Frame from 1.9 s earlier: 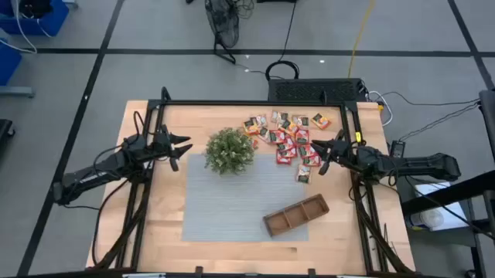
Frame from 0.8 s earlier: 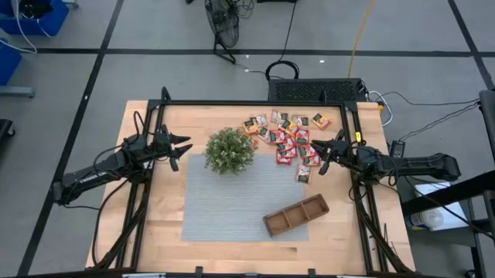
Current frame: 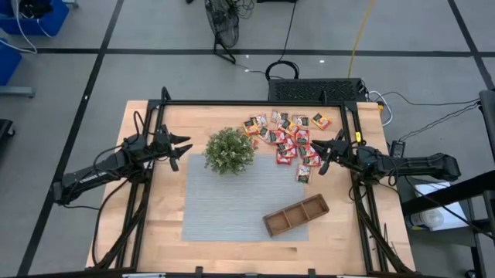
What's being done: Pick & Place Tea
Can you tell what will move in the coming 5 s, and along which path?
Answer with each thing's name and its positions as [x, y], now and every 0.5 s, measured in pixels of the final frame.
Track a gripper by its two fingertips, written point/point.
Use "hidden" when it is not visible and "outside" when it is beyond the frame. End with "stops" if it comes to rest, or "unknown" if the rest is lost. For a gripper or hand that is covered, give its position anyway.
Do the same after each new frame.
robot's right gripper: [309, 145]/[309, 143] [309, 145]/[309, 143] [309, 145]/[309, 143] [309, 145]/[309, 143] [309, 145]/[309, 143] [309, 145]/[310, 143] [309, 145]/[310, 143] [310, 143]/[311, 141] [291, 140]/[296, 132] [275, 144]/[281, 134] [272, 143]/[276, 132]

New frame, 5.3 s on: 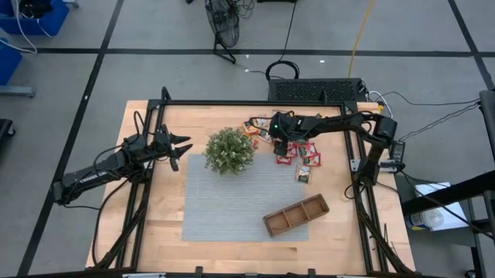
red tea packet: hidden hidden hidden hidden hidden [278, 136] [277, 135] [277, 134] [278, 139] [279, 144] [280, 150]
robot's right gripper: [276, 142]/[279, 131] [276, 140]/[278, 132] [276, 137]/[277, 135] [273, 140]/[273, 140] [275, 131]/[277, 128] [279, 137]/[285, 126] [279, 138]/[285, 129] [281, 136]/[284, 131] [281, 134]/[282, 133] [279, 136]/[280, 135] [293, 161]/[294, 161]

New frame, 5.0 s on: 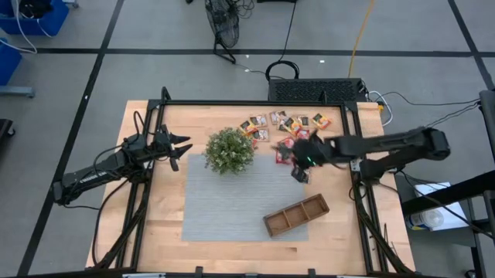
red tea packet: [280, 150] [301, 185] [306, 202] [306, 205] [309, 207] [311, 208] stops
robot's right gripper: [293, 161]/[294, 161] [308, 194]/[308, 193] [310, 207]/[310, 206] [309, 207]/[310, 205] [309, 207]/[312, 201] [307, 207]/[309, 200] [303, 205]/[303, 197] [304, 204]/[303, 196] [306, 202]/[304, 195] [306, 205]/[304, 198] [305, 207]/[304, 200]

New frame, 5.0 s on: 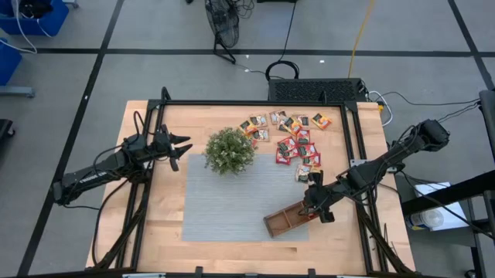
robot's right gripper: [305, 207]/[304, 200] [305, 205]/[305, 204] [303, 201]/[303, 201] [304, 201]/[304, 201] [308, 199]/[308, 199] [311, 193]/[311, 193] [312, 197]/[312, 197] [310, 193]/[310, 193] [310, 194]/[311, 191] [303, 198]/[305, 190] [308, 202]/[308, 202]

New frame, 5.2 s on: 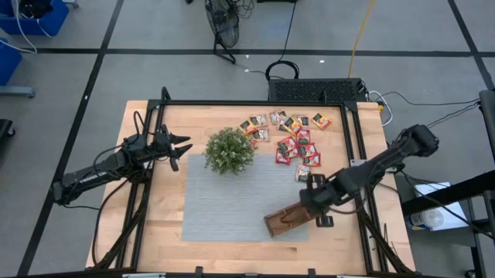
robot's right gripper: [312, 208]/[312, 208] [314, 213]/[314, 213] [315, 214]/[315, 214] [312, 208]/[312, 208] [311, 207]/[311, 207] [308, 208]/[308, 208] [300, 190]/[300, 190] [292, 154]/[293, 149] [293, 141]/[298, 135] [292, 146]/[298, 141] [291, 145]/[297, 140]

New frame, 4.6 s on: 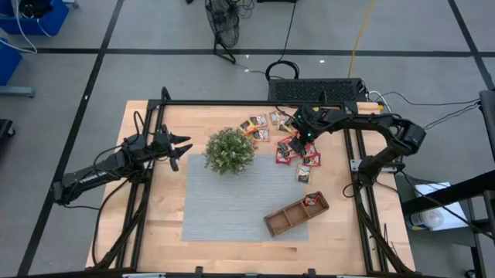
robot's right gripper: [292, 146]/[298, 141] [289, 144]/[295, 139] [283, 138]/[288, 133] [284, 144]/[288, 138] [285, 147]/[288, 144] [281, 160]/[282, 157] [289, 165]/[289, 155] [287, 163]/[287, 154] [288, 165]/[287, 156] [287, 163]/[287, 157] [287, 160]/[287, 160]

